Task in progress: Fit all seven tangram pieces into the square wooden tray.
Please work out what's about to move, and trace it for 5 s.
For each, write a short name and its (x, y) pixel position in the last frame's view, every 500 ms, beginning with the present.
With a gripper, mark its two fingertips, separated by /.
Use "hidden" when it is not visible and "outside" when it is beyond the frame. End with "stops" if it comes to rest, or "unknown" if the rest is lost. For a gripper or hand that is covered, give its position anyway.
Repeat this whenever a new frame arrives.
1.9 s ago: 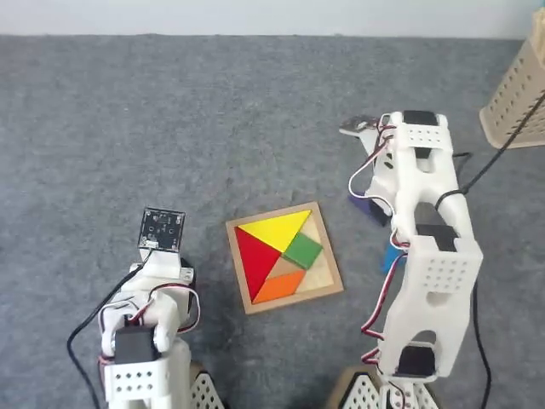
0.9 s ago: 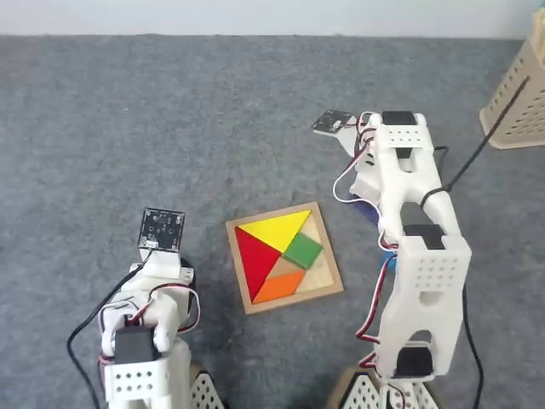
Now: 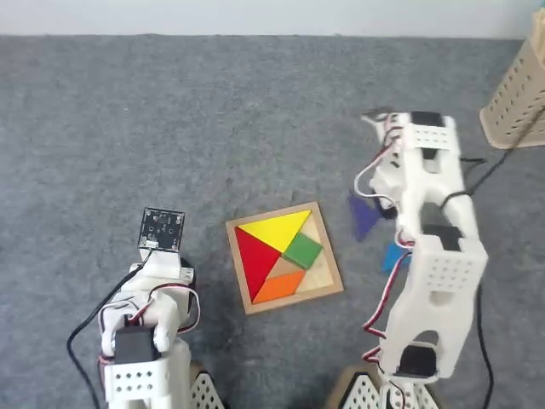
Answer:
purple triangle piece: (364, 216) (364, 218) (365, 221) (366, 225) (367, 229) (369, 253) (371, 278) (371, 285) (372, 289) (377, 297) (377, 293)
right gripper: (387, 217)/(407, 204) (373, 218)/(394, 205) (361, 220)/(384, 207) (359, 225)/(382, 213) (356, 230)/(381, 219) (364, 234)/(389, 226) (369, 245)/(395, 239) (358, 279)/(383, 270) (362, 271)/(387, 261) (377, 254)/(400, 243) (378, 311)/(393, 289)

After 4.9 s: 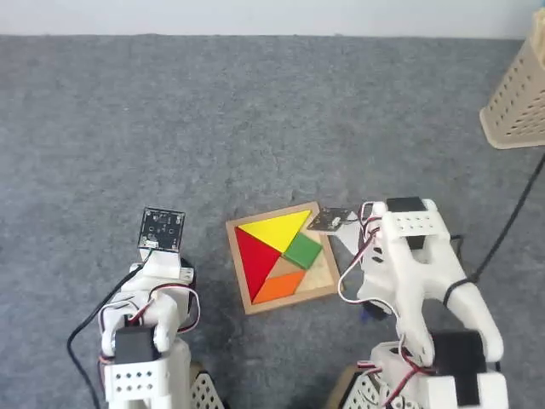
purple triangle piece: (377, 299) (377, 268) (376, 249) (374, 249) (375, 250) (377, 245) (367, 235) (322, 261) (318, 271) stops
right gripper: (379, 318)/(393, 296) (375, 283)/(392, 264) (370, 255)/(391, 241) (362, 245)/(388, 237) (361, 257)/(386, 248) (365, 251)/(389, 243) (355, 239)/(378, 233) (310, 262)/(334, 258) (305, 272)/(330, 270) (305, 269)/(331, 266) (311, 258)/(337, 253)

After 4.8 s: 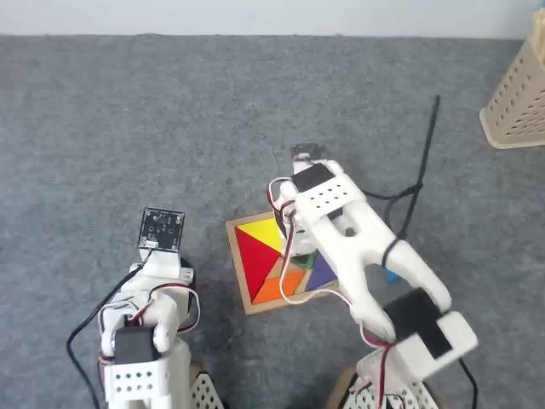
purple triangle piece: (321, 273) (314, 275) (308, 277) stops
small blue triangle piece: (398, 272) hidden hidden (398, 272) (397, 272) (394, 268) (391, 257) hidden hidden hidden hidden
right gripper: (302, 260)/(330, 256) (323, 254)/(349, 249) (343, 248)/(369, 241) (378, 257)/(405, 252) (387, 270)/(414, 266) (382, 269)/(403, 266) (375, 253)/(393, 245) (349, 228)/(361, 214) (319, 232)/(329, 216) (302, 237)/(310, 220) (295, 244)/(299, 226)

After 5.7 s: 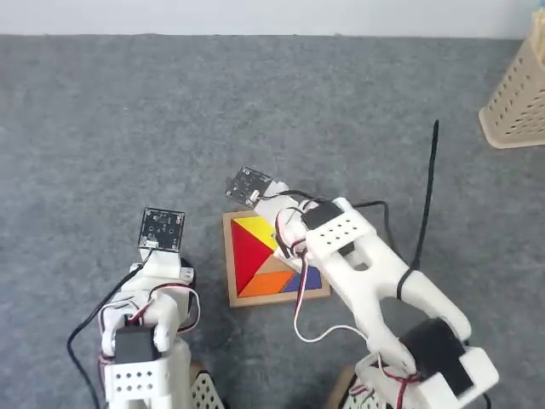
small blue triangle piece: hidden (291, 231) (295, 224) (295, 223) hidden (305, 221) (310, 222) (309, 228) stops
right gripper: (288, 247)/(299, 233) (293, 238)/(304, 225) (304, 225)/(313, 216) (303, 220)/(310, 214) (290, 227)/(297, 221) (296, 216)/(303, 211) (317, 211)/(324, 207) (301, 217)/(309, 212) (301, 215)/(309, 210) (315, 228)/(323, 224) (322, 226)/(330, 222)

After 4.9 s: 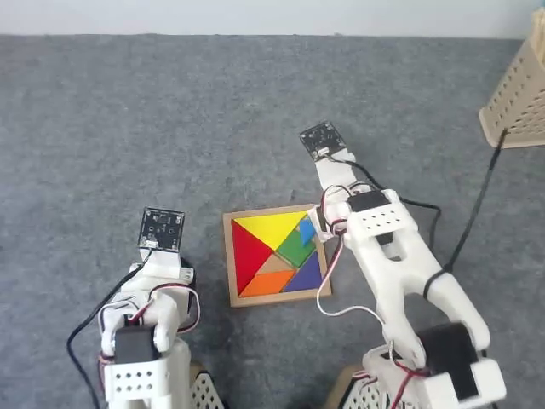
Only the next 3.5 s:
right gripper: (323, 227)/(330, 222) (319, 222)/(327, 218) (322, 222)/(330, 217) (327, 222)/(334, 217) (331, 222)/(339, 217) (362, 257)/(370, 254) (381, 275)/(388, 272) (386, 276)/(393, 273)

